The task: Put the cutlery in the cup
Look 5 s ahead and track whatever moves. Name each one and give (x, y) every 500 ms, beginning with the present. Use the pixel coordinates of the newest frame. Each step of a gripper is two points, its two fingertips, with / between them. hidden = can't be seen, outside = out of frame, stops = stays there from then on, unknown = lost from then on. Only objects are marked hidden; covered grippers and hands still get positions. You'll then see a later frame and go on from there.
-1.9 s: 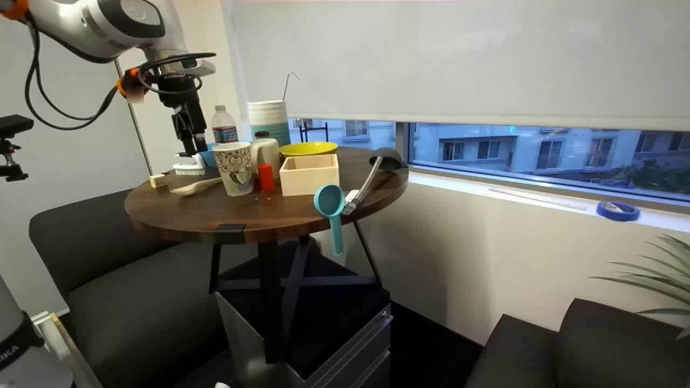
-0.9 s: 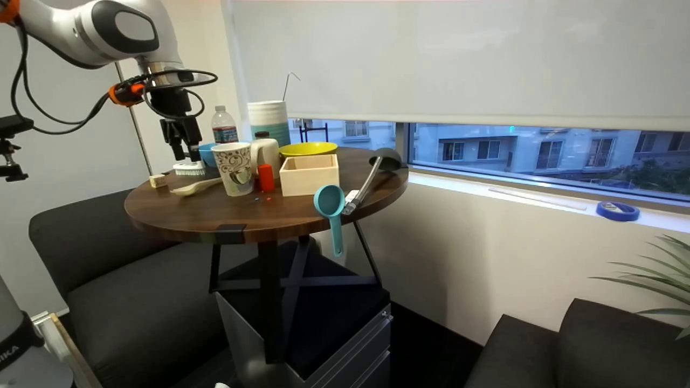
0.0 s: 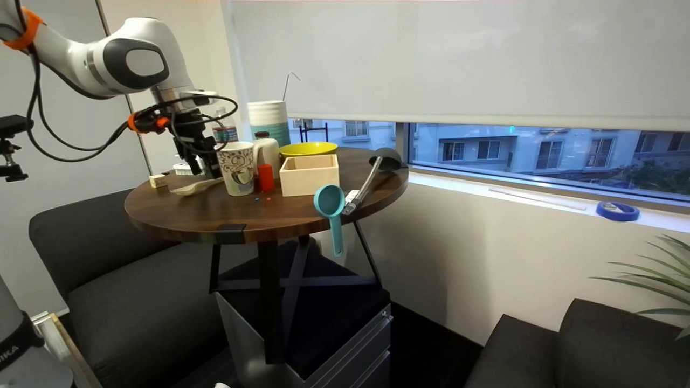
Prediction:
cream plastic spoon: (195, 188) (194, 188) (191, 183) (183, 171) (175, 160) (176, 135) (193, 118) (212, 116) (222, 120) (225, 123) (231, 125)
gripper: (217, 177)/(199, 173) (221, 184)/(202, 178) (216, 184)/(206, 182) (214, 184)/(211, 183) (204, 167)/(200, 166) (196, 130)/(192, 129) (220, 108)/(216, 107) (231, 108)/(227, 108) (239, 109)/(234, 108) (239, 109)/(235, 108) (245, 109)/(241, 108)

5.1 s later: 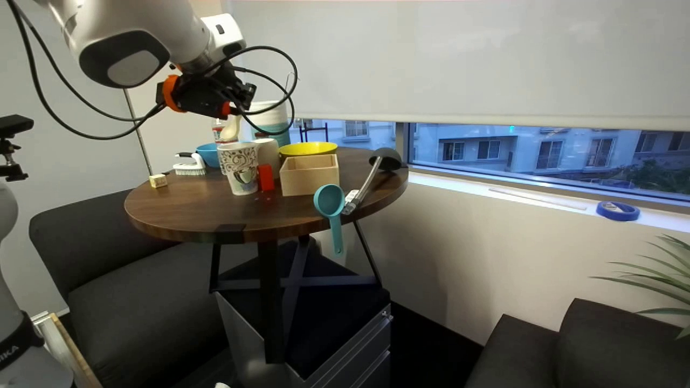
cream plastic spoon: (233, 126) (234, 135) (236, 140) (239, 146) (240, 154) (242, 159) stops
gripper: (247, 107)/(243, 106) (246, 112)/(241, 111) (253, 107)/(249, 106) (255, 112)/(251, 111) (254, 120)/(250, 118) (250, 129)/(245, 128) (250, 133)/(245, 132) (255, 136)/(250, 135) (256, 138)/(245, 135) (260, 129)/(230, 124) (241, 93)/(202, 91)

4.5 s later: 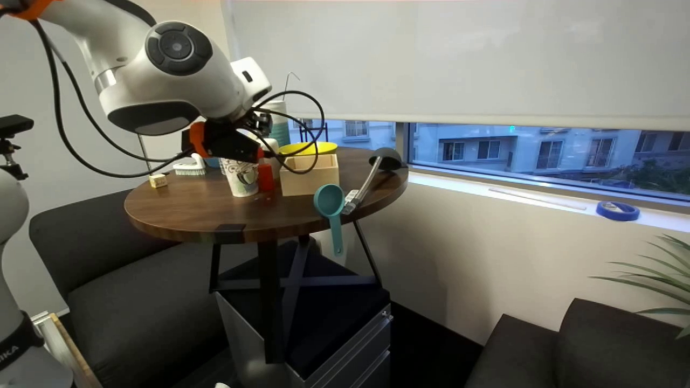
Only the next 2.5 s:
gripper: (261, 131)/(232, 126) (242, 95)/(203, 93) (237, 81)/(200, 79) (237, 91)/(203, 87) (233, 109)/(202, 102) (235, 120)/(206, 113)

